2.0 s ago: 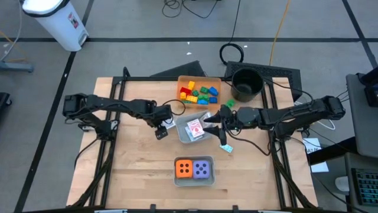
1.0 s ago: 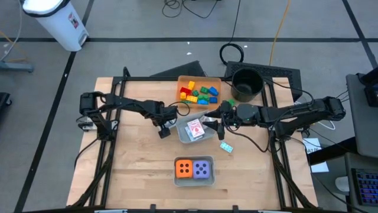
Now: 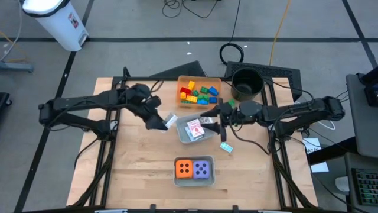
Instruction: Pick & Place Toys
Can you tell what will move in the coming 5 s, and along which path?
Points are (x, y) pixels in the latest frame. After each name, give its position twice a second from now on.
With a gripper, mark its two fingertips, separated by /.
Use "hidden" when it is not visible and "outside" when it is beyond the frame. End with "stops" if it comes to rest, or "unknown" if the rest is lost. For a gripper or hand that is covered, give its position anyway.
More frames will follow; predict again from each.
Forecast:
deck of playing cards: (169, 122) (176, 140) (185, 140) (186, 137) (186, 133) (189, 133) (188, 129) (187, 129) stops
robot's left gripper: (165, 124)/(167, 129) (176, 142)/(173, 145) (186, 146)/(182, 147) (189, 144)/(184, 145) (192, 132)/(186, 132) (193, 106)/(188, 107) (193, 95)/(188, 97) (192, 84)/(184, 89) (189, 82)/(189, 91) (184, 85)/(185, 95) (177, 88)/(180, 98)
robot's right gripper: (201, 124)/(201, 116) (196, 134)/(194, 124) (195, 140)/(191, 130) (194, 138)/(191, 133) (194, 133)/(193, 131) (197, 133)/(196, 131) (192, 128)/(193, 126) (189, 126)/(190, 125) (188, 128)/(189, 127) (188, 129)/(190, 127) (190, 118)/(192, 114)

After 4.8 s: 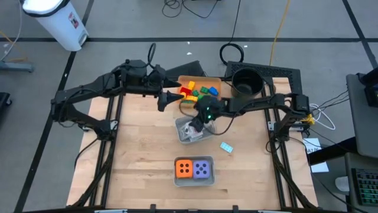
light blue toy brick: (226, 147) (226, 147) (226, 147) (226, 147) (226, 147) (226, 147) (225, 144) (223, 140) (221, 136) (215, 124) (208, 99)
robot's left gripper: (182, 86)/(184, 96) (168, 91)/(172, 101) (166, 98)/(170, 108) (164, 105)/(169, 115) (162, 122)/(168, 131) (166, 126)/(172, 134) (166, 126)/(172, 134) (166, 126)/(172, 134) (166, 124)/(172, 132) (176, 119)/(180, 129) (180, 115)/(184, 124)
robot's right gripper: (188, 125)/(191, 122) (203, 112)/(204, 106) (229, 143)/(228, 137) (230, 151)/(231, 145) (227, 153)/(231, 144) (224, 149)/(227, 140) (223, 151)/(226, 142) (224, 147)/(226, 143) (220, 142)/(222, 138) (214, 132)/(216, 128) (205, 101)/(207, 97)

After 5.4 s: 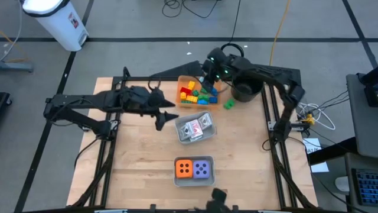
light blue toy brick: (202, 80) (197, 80) hidden hidden hidden (200, 91) stops
robot's left gripper: (177, 107)/(180, 117) (163, 83)/(165, 93) (161, 80)/(163, 89) (162, 83)/(163, 92) (163, 87)/(163, 96) (163, 87)/(163, 96) (163, 86)/(163, 97) (163, 84)/(164, 94) stops
robot's right gripper: (201, 84)/(203, 81) (196, 82)/(198, 79) (198, 88)/(199, 85) (197, 88)/(199, 85) (196, 86)/(199, 80) (204, 75)/(207, 69) (228, 95)/(229, 88) (229, 109)/(228, 102) (230, 108)/(229, 102) (229, 108)/(227, 101) (229, 110)/(228, 105)

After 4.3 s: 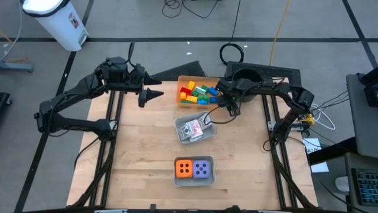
robot's right gripper: (229, 107)/(227, 100) (230, 110)/(228, 104) (227, 111)/(227, 109) (227, 112)/(227, 110) (225, 103)/(225, 103) (224, 109)/(225, 102) (222, 105)/(231, 99) (225, 107)/(235, 105) (224, 109)/(234, 110) (226, 108)/(231, 108) (224, 108)/(228, 108)

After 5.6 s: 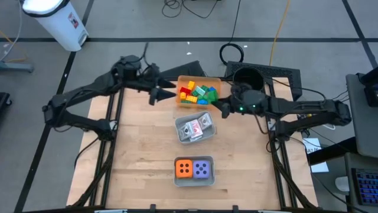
green toy brick: (213, 96) (207, 93) (207, 95) (207, 99) (207, 99) (206, 96) (205, 94) (203, 91) (202, 86) hidden hidden
robot's left gripper: (176, 87)/(176, 95) (202, 91)/(200, 97) (211, 93)/(209, 100) (211, 95)/(211, 101) (211, 97)/(211, 101) (211, 97)/(211, 100) (210, 92)/(209, 96) (205, 91)/(206, 95) (204, 84)/(205, 88) (199, 79)/(201, 83) (191, 86)/(193, 90)
robot's right gripper: (213, 102)/(215, 101) (208, 100)/(209, 97) (208, 103)/(208, 100) (208, 107)/(208, 104) (208, 108)/(208, 104) (208, 108)/(208, 104) (211, 106)/(210, 98) (228, 96)/(230, 89) (228, 106)/(231, 99) (223, 114)/(226, 111) (223, 115)/(225, 111)

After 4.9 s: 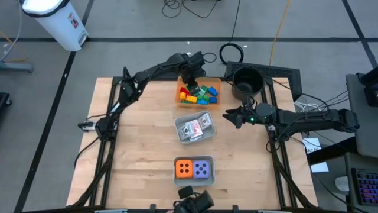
robot's left gripper: (192, 85)/(194, 89) (190, 89)/(192, 93) (193, 93)/(194, 98) (193, 94)/(194, 99) (194, 94)/(195, 102) (198, 93)/(201, 99) (198, 65)/(198, 69) (180, 56)/(180, 58) (197, 69)/(197, 70) (208, 81)/(208, 82) (176, 89)/(176, 90)
robot's right gripper: (223, 115)/(225, 111) (223, 115)/(225, 111) (223, 115)/(225, 111) (223, 115)/(225, 112) (223, 115)/(225, 112) (224, 112)/(226, 108) (239, 101)/(239, 98) (255, 96)/(256, 95) (244, 104)/(244, 104) (241, 107)/(241, 106) (241, 107)/(241, 107)

